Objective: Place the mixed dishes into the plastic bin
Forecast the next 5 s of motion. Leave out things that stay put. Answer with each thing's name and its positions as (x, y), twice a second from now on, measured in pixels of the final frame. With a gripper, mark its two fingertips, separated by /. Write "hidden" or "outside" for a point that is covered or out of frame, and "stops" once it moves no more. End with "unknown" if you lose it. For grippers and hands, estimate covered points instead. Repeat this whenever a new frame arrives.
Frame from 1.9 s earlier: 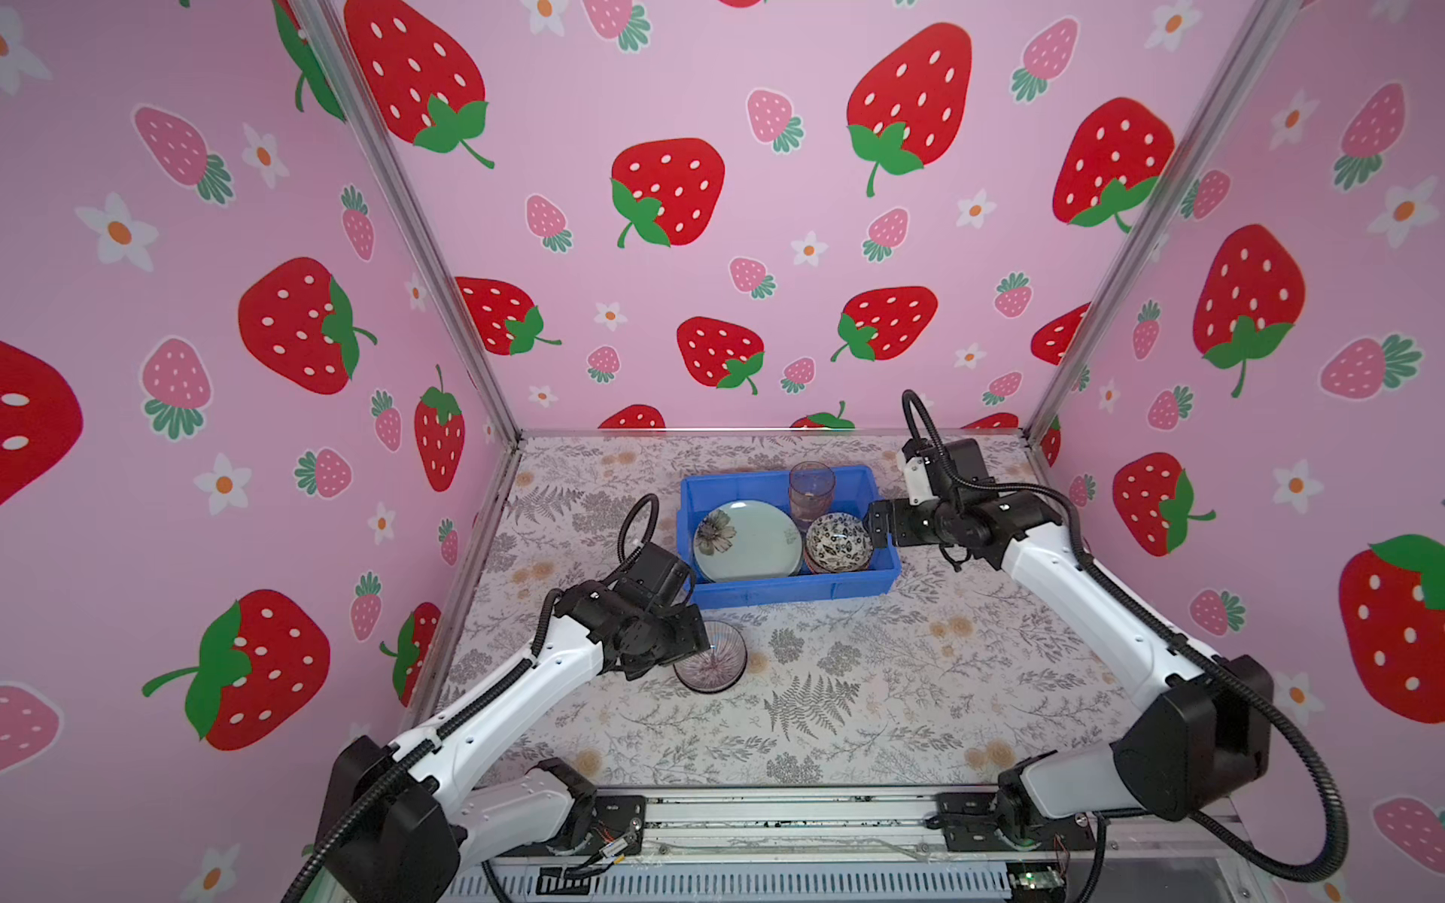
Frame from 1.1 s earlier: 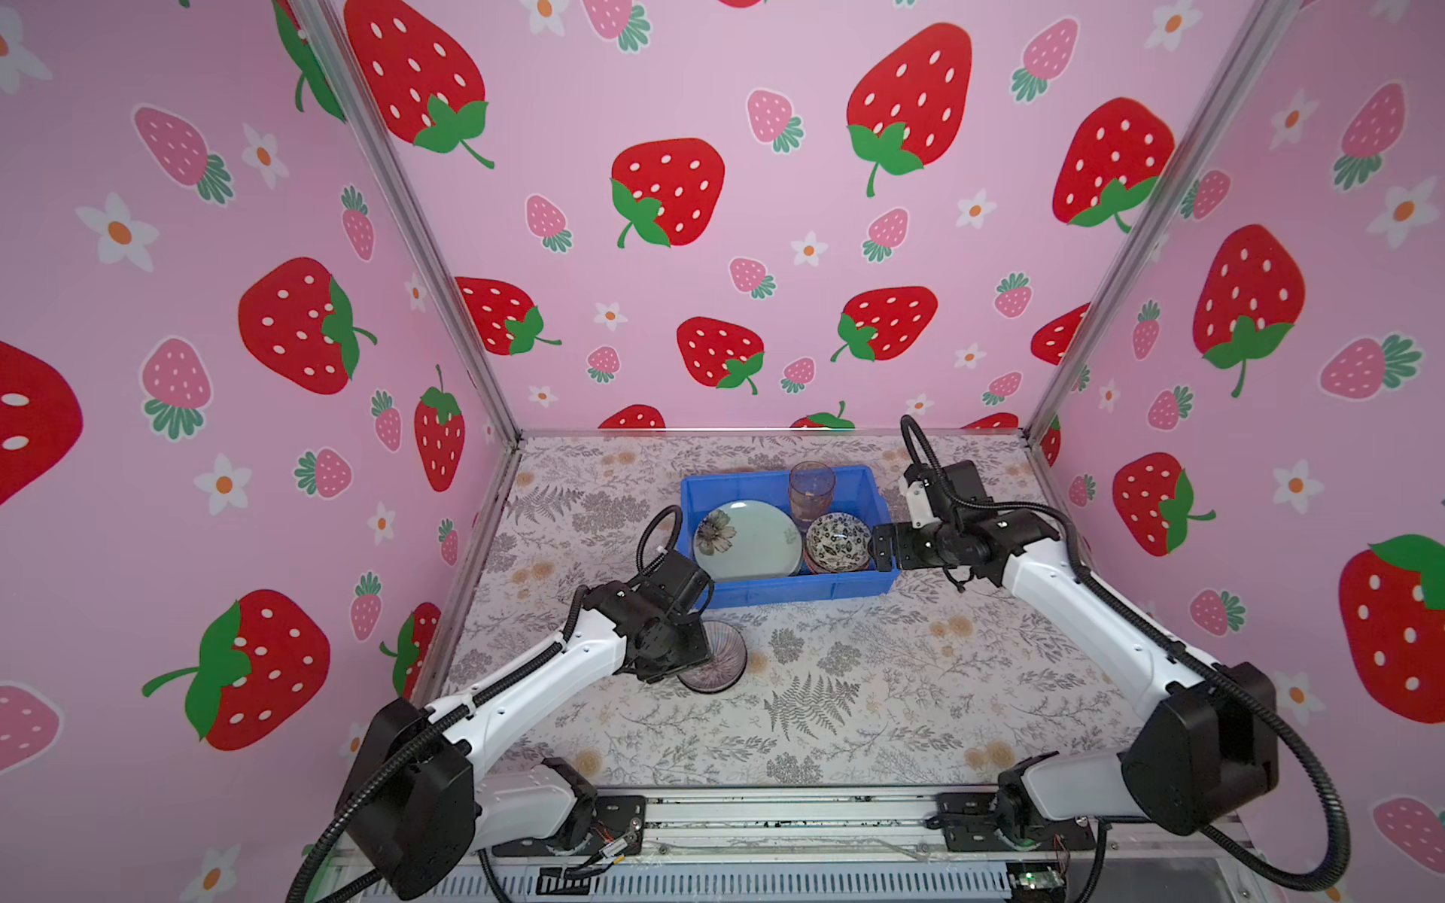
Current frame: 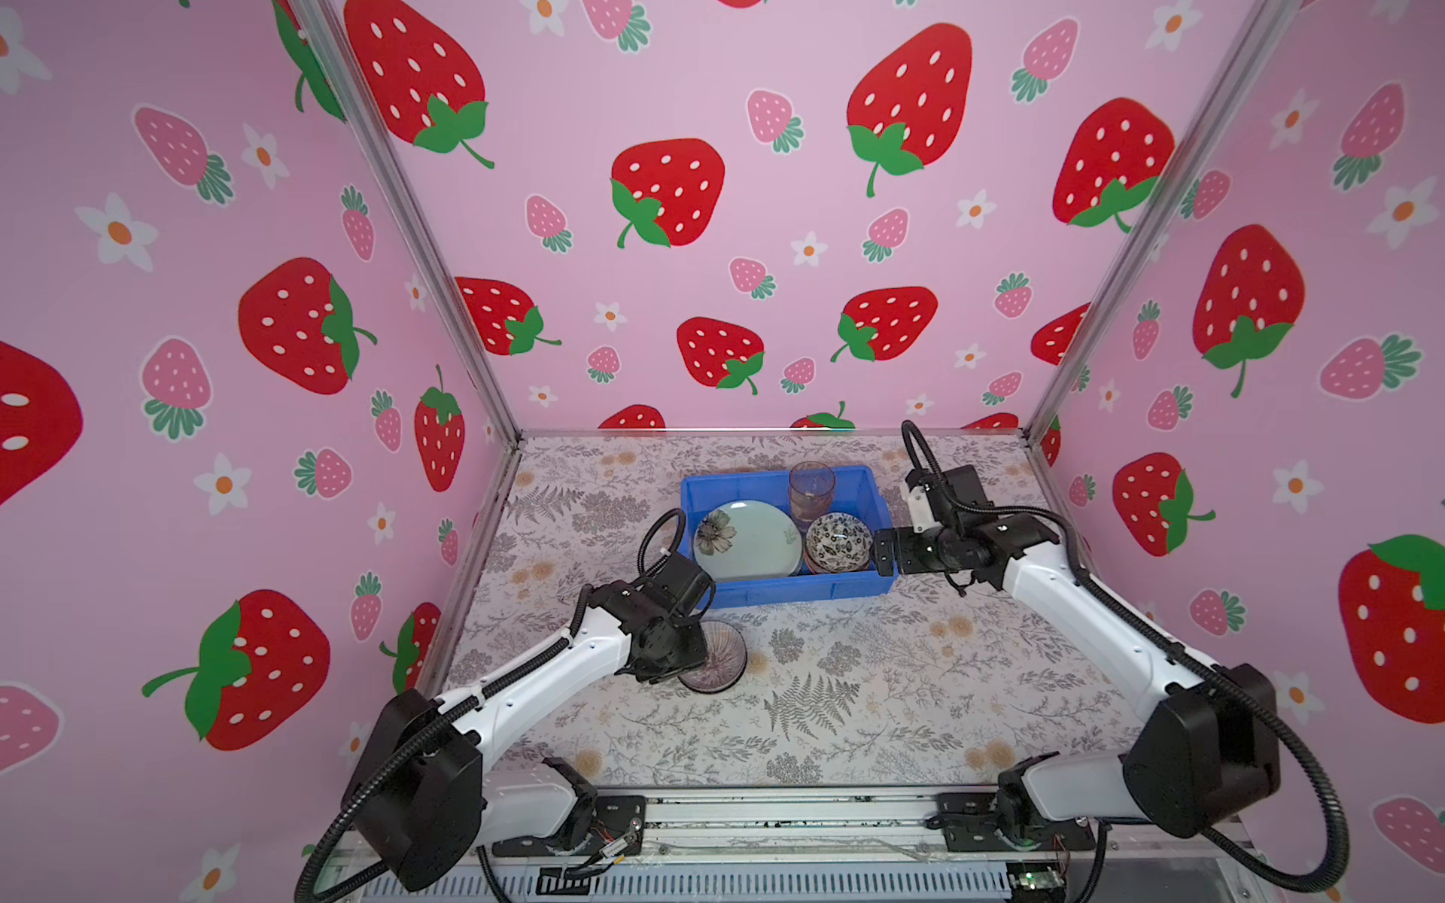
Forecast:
robot's right gripper: (871, 548)/(923, 547) (872, 549)/(924, 548) (872, 551)/(924, 551) (871, 550)/(923, 550) (871, 550)/(923, 550) (871, 553)/(923, 553) (872, 552)/(924, 552) (866, 550)/(916, 550) (834, 563)/(879, 560) (765, 606)/(807, 592) (735, 613)/(768, 600)

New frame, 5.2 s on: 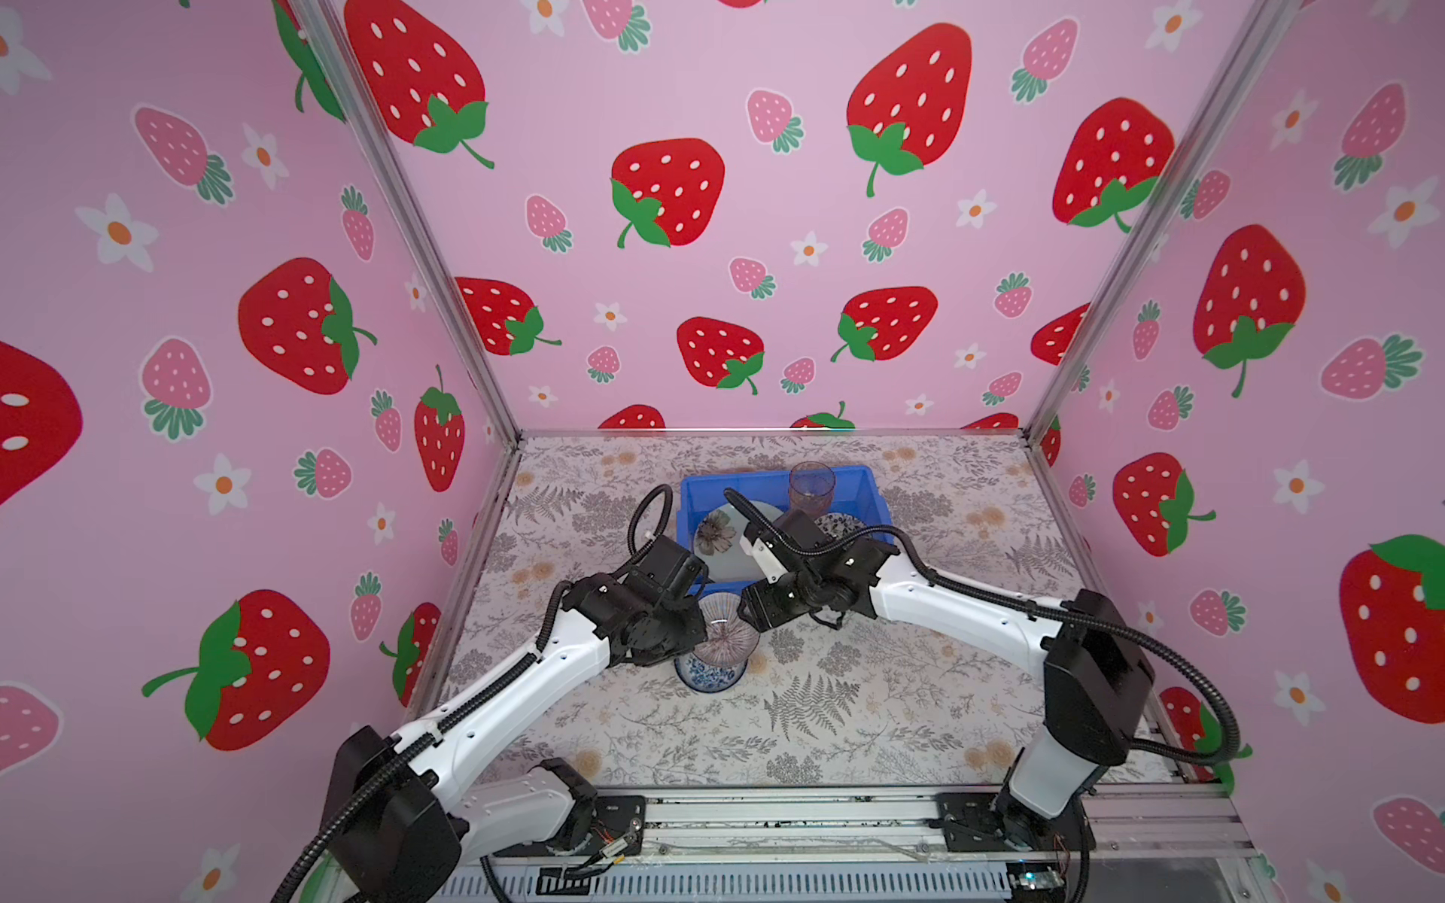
pink bowl: (722, 630) (727, 625) (730, 621) (748, 594) (794, 544) (829, 532) (835, 540) stops
robot's left gripper: (693, 633)/(695, 632) (697, 629)/(699, 628) (700, 627)/(702, 626) (665, 630)/(709, 610) (613, 664)/(661, 633) (595, 687)/(643, 652) (608, 677)/(656, 645) (617, 669)/(665, 638) (640, 659)/(684, 638) (665, 655)/(695, 644) (685, 661)/(695, 658)
robot's right gripper: (736, 613)/(763, 603) (745, 611)/(753, 607) (749, 607)/(751, 606) (758, 581)/(761, 580) (829, 517)/(831, 516) (848, 517)/(850, 517) (860, 528)/(863, 528) (850, 527)/(874, 524) (862, 497)/(915, 493) (888, 533)/(942, 531) (903, 552)/(956, 553)

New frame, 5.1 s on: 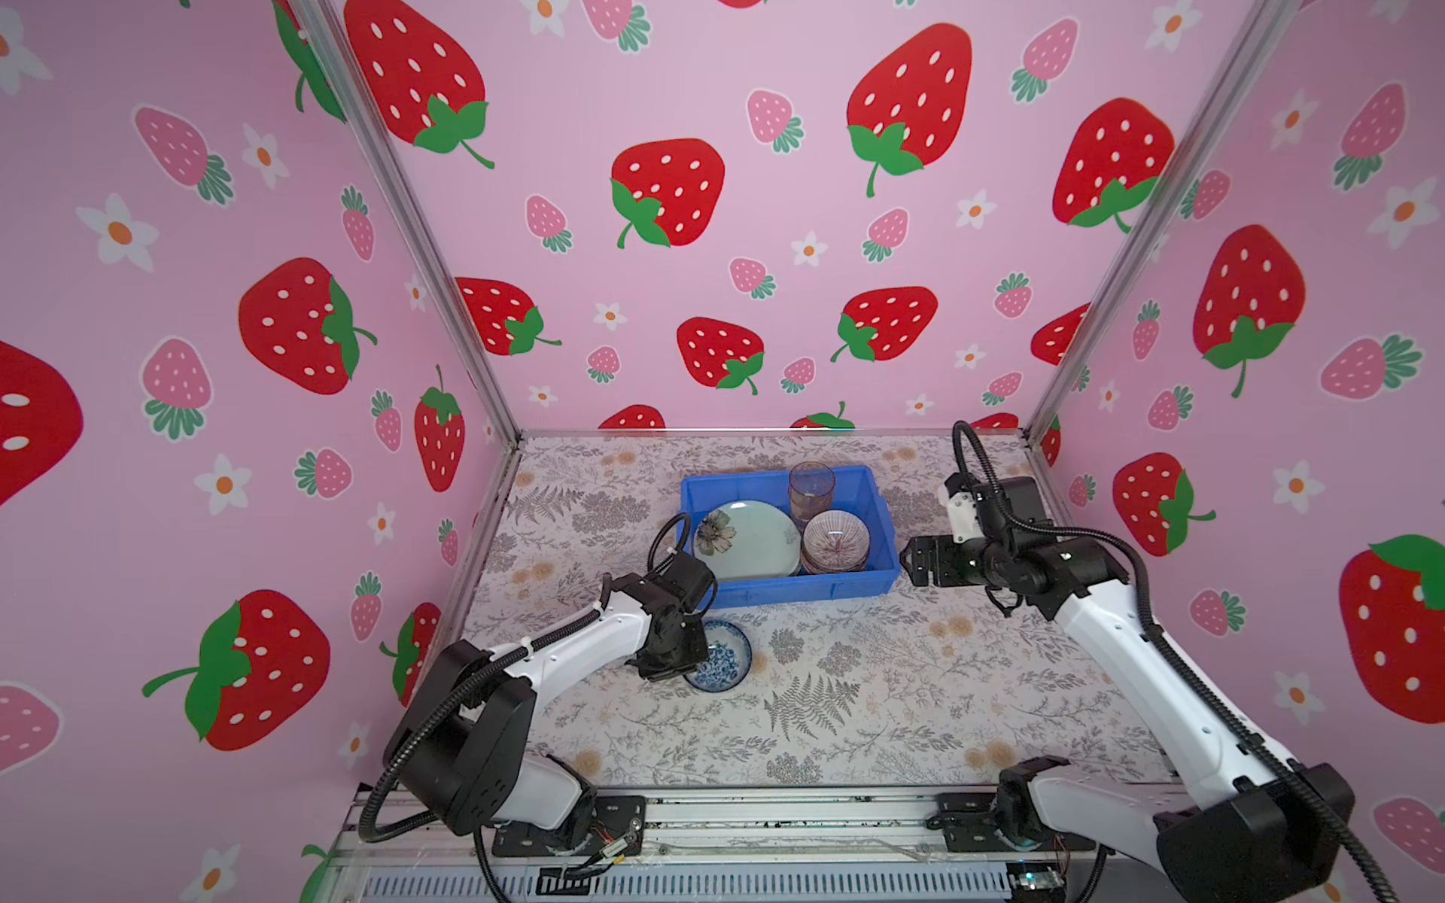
blue and white patterned bowl: (716, 657) (719, 651) (722, 634) (723, 621) (721, 619) (726, 617) (743, 594) (787, 559) (832, 529) stops
robot's left gripper: (689, 661)/(693, 659) (689, 657)/(693, 656) (693, 636)/(696, 635) (693, 627)/(696, 626) (688, 625)/(691, 624) (692, 623)/(699, 620) (676, 614)/(712, 599) (636, 605)/(681, 581) (632, 607)/(678, 582) (620, 619)/(666, 593) (605, 638)/(651, 609)
robot's right gripper: (901, 554)/(952, 555) (874, 562)/(913, 561) (798, 590)/(832, 580) (736, 608)/(764, 594) (728, 602)/(738, 596) (737, 599)/(740, 597) (761, 584)/(764, 582) (838, 533)/(841, 533) (853, 519)/(856, 519) stops

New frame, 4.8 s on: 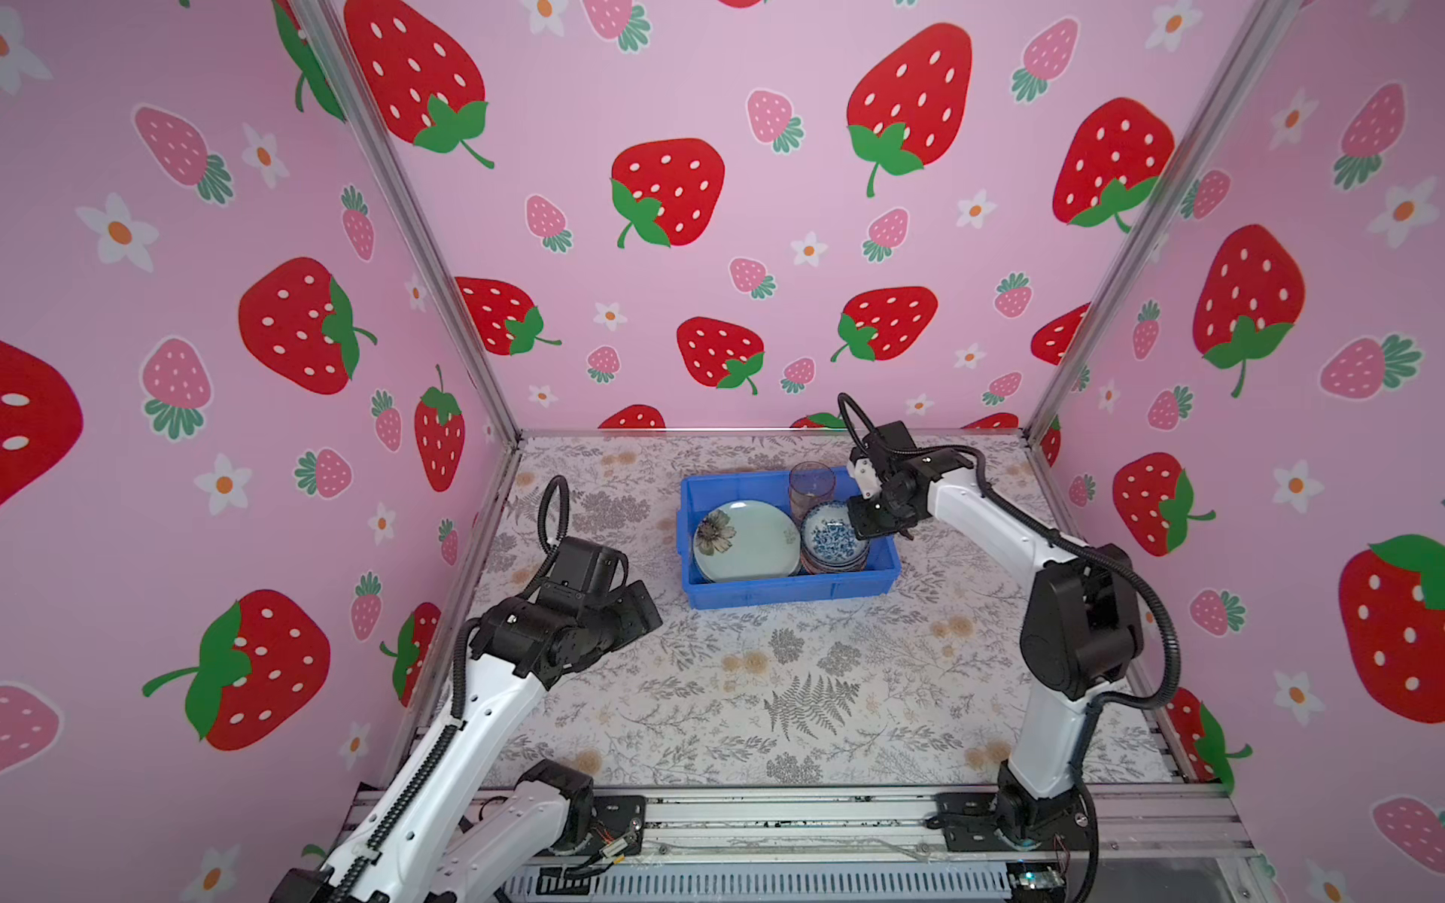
robot's left gripper: (609, 633)/(655, 604) (603, 642)/(648, 612) (604, 640)/(650, 611) (607, 633)/(654, 604) (606, 573)/(658, 553) (604, 543)/(659, 537) (576, 555)/(633, 550) (573, 559)/(627, 554) stops
robot's right gripper: (855, 524)/(858, 524) (848, 523)/(861, 521) (845, 517)/(872, 514) (855, 499)/(884, 496) (899, 510)/(953, 511) (950, 519)/(1012, 526) (952, 520)/(1013, 527) (980, 537)/(1040, 554) (961, 546)/(1022, 554) (955, 549)/(1013, 554) (952, 543)/(1007, 545)

